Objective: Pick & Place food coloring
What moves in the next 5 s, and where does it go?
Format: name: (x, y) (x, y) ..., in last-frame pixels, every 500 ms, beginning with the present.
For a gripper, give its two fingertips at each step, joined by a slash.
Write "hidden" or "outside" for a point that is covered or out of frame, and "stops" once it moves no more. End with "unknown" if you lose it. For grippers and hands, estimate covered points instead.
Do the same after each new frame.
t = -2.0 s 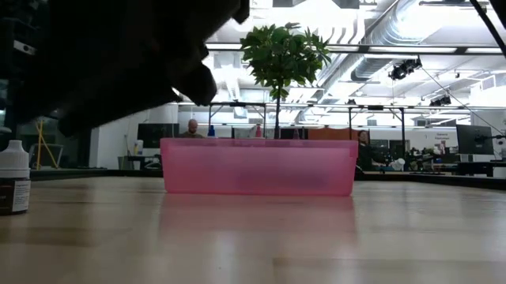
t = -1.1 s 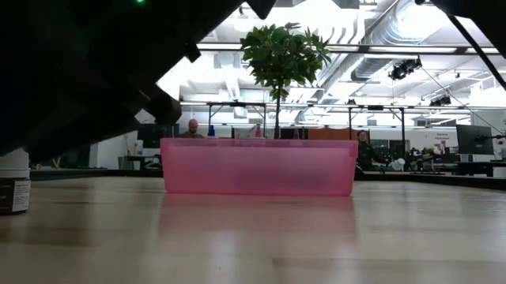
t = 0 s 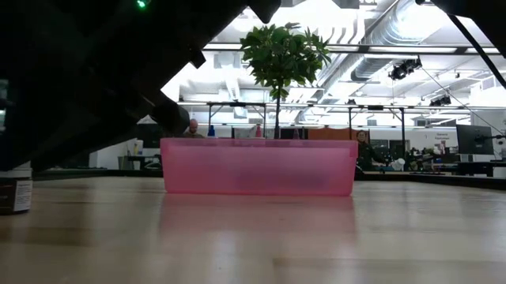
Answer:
small brown bottle with white cap: (15, 179) (11, 179) (8, 179) (70, 134) (133, 88) (189, 67) (225, 89) (217, 137) hidden hidden hidden
robot's right gripper: outside/(22, 166) (0, 163)/(15, 164) outside/(12, 163) (18, 139)/(31, 141) (93, 78)/(101, 81) (211, 46)/(215, 48) (227, 72)/(232, 73) (216, 123)/(220, 124) (219, 153)/(223, 153) (222, 153)/(223, 153) (219, 118)/(220, 118)

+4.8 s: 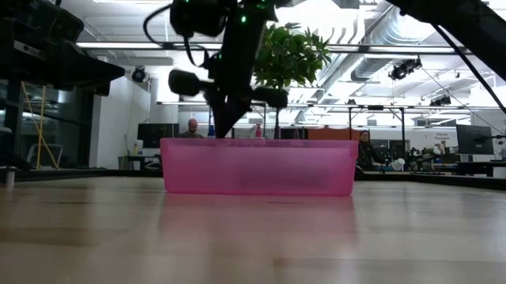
robot's right gripper: (219, 139)/(219, 139) (233, 82)/(235, 83) (285, 47)/(287, 47) (309, 70)/(310, 71) (278, 51)/(279, 54) (228, 66)/(231, 71) (204, 100)/(211, 104) (202, 119)/(214, 124) (200, 124)/(216, 131) (201, 131)/(218, 137) (202, 137)/(219, 143)

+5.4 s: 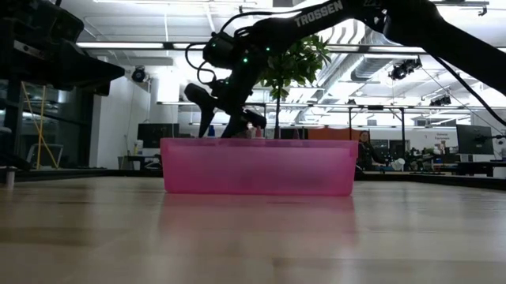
large dark bottle with black nozzle: hidden hidden hidden hidden hidden hidden hidden hidden (191, 17) (230, 22) (248, 44)
robot's right gripper: (200, 137)/(217, 144) (198, 138)/(215, 144) (198, 141)/(214, 146) (203, 144)/(213, 146) (203, 143)/(212, 145) (202, 139)/(211, 141) (199, 113)/(208, 117) (191, 64)/(199, 69) (190, 6)/(198, 16) outside (256, 10)/(264, 19)

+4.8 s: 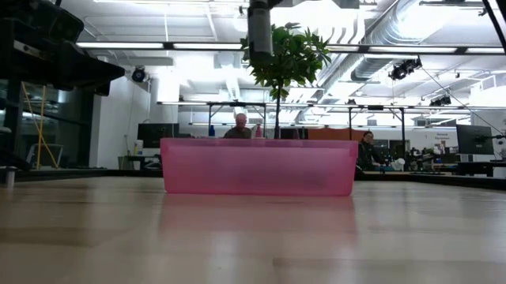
large dark bottle with black nozzle: (259, 26) (231, 72) (222, 107) (252, 104) (294, 72) (302, 119) (308, 154) (314, 153) (323, 149) stops
robot's right gripper: outside/(260, 10) (230, 40)/(241, 48) (203, 87)/(217, 94) (234, 90)/(248, 93) (286, 54)/(299, 56) (305, 96)/(319, 99) (300, 134)/(313, 136) (308, 130)/(319, 133) (312, 117)/(328, 122) (311, 80)/(326, 88) (285, 28)/(293, 39)

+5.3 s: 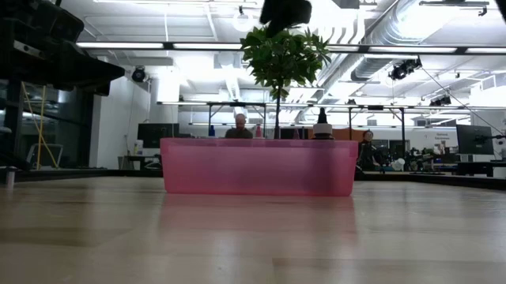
robot's right gripper: (261, 25)/(267, 38) (227, 77)/(239, 84) (210, 103)/(227, 108) (200, 112)/(217, 117) (192, 110)/(217, 118) (192, 106)/(219, 119) (206, 98)/(230, 106) (215, 119)/(239, 122) (210, 113)/(232, 114) (205, 118)/(230, 116) (200, 136)/(227, 132)

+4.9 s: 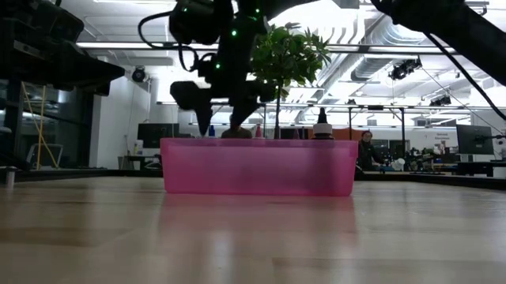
blue food coloring bottle: (211, 152) (211, 152) (211, 152) (211, 152) (210, 152) (209, 152) (208, 152) (207, 152) (209, 140) (211, 122) (210, 92)
robot's right gripper: (205, 133)/(232, 129) (189, 140)/(218, 139) (193, 136)/(222, 134) (189, 137)/(218, 140) (193, 140)/(214, 143) (196, 143)/(212, 144) (199, 143)/(210, 144) (199, 143)/(210, 144) (202, 133)/(213, 134) (204, 112)/(215, 114) (199, 70)/(210, 73)

